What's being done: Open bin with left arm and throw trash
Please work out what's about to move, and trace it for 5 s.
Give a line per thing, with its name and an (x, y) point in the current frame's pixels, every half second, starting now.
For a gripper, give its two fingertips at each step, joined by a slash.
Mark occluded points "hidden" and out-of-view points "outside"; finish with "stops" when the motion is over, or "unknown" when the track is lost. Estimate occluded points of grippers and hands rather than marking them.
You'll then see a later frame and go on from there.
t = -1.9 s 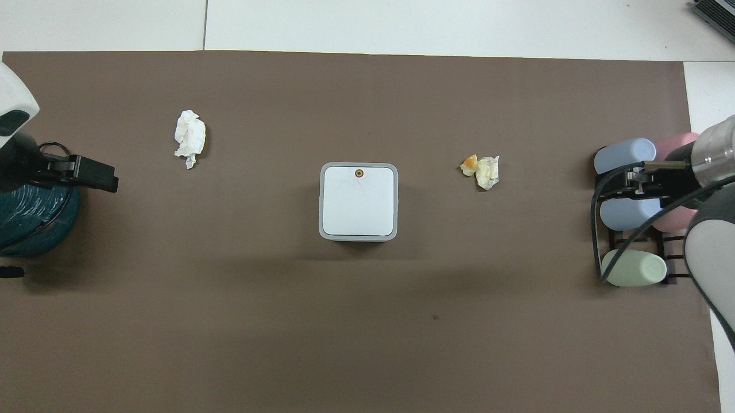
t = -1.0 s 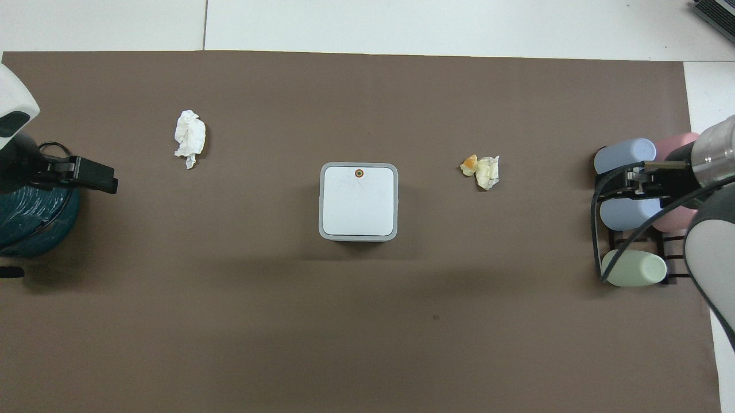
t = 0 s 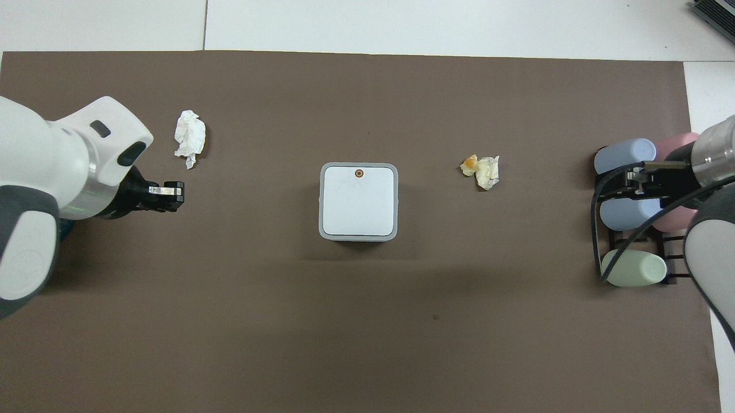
white bin lid: (358, 202) (358, 202) (358, 202) (358, 202) (358, 202) (358, 202) (358, 208) (358, 227) stops
robot's left gripper: (172, 203)/(160, 204) (265, 205)/(264, 205) (319, 177)/(319, 177) (328, 162)/(328, 162) (349, 168)/(348, 168) (356, 172)/(355, 172) (337, 179)/(337, 180) (270, 171)/(269, 171) (222, 162)/(202, 168) (206, 140)/(174, 141) (190, 120)/(159, 119)
robot's right gripper: (661, 200)/(600, 195) (661, 200)/(600, 195) (661, 200)/(600, 195) (661, 200)/(600, 195) (661, 200)/(600, 195) (661, 200)/(600, 195) (653, 182)/(593, 177) (572, 162)/(524, 160) (539, 161)/(498, 159) (507, 173)/(488, 173) (505, 160)/(504, 160)

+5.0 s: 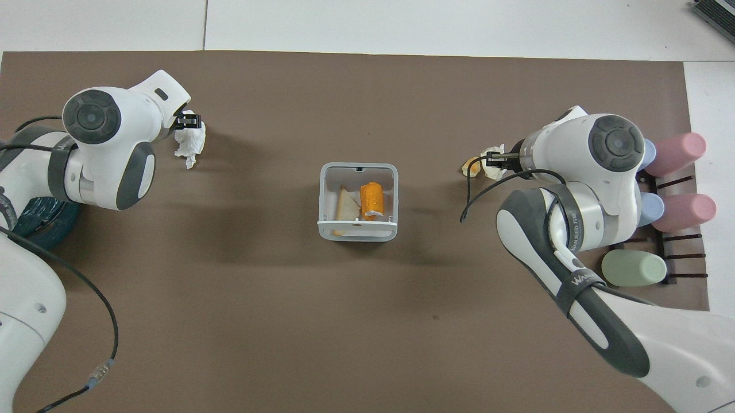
white crumpled tissue: (189, 138) (197, 149) (185, 153) (181, 149) (199, 140) (272, 156) (342, 194) (357, 210) stops
yellowish stained paper wad: (494, 163) (463, 152) (381, 170) (362, 205) (365, 213) stops
small orange-yellow scrap: (471, 168) (471, 168) hidden hidden (471, 168) (471, 168) (471, 168) hidden (462, 140) hidden (366, 190)
robot's left gripper: (189, 119)/(158, 118) (199, 132)/(170, 131) (187, 135)/(181, 135) (182, 129)/(178, 130) (189, 122)/(185, 123) (265, 135)/(261, 137) (346, 182)/(342, 184) (356, 190)/(333, 199) (295, 148)/(262, 168) (158, 159)/(114, 170) (116, 178)/(48, 172)
robot's right gripper: (504, 162)/(503, 162) (473, 153)/(473, 153) (391, 175)/(390, 174) (382, 182)/(365, 179) (432, 164)/(388, 153) (489, 148)/(448, 139) (494, 160)/(456, 155) (480, 167)/(463, 166) (473, 149)/(470, 149) (421, 144)/(418, 144) (380, 174)/(370, 173)

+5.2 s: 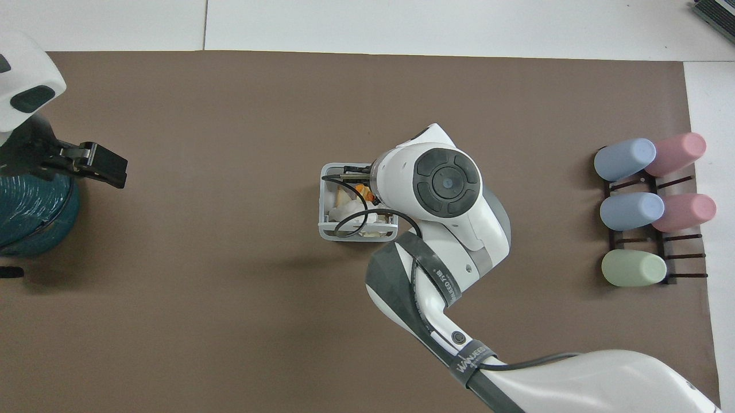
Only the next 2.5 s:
robot's left gripper: (118, 179)/(50, 173) (135, 173)/(72, 167) (139, 189)/(78, 184) (135, 186)/(74, 182) stops
robot's right gripper: (388, 177)/(364, 175) (446, 152)/(400, 144) (562, 140)/(507, 132) (631, 155)/(570, 150) (688, 172)/(621, 165) (681, 187)/(615, 182)

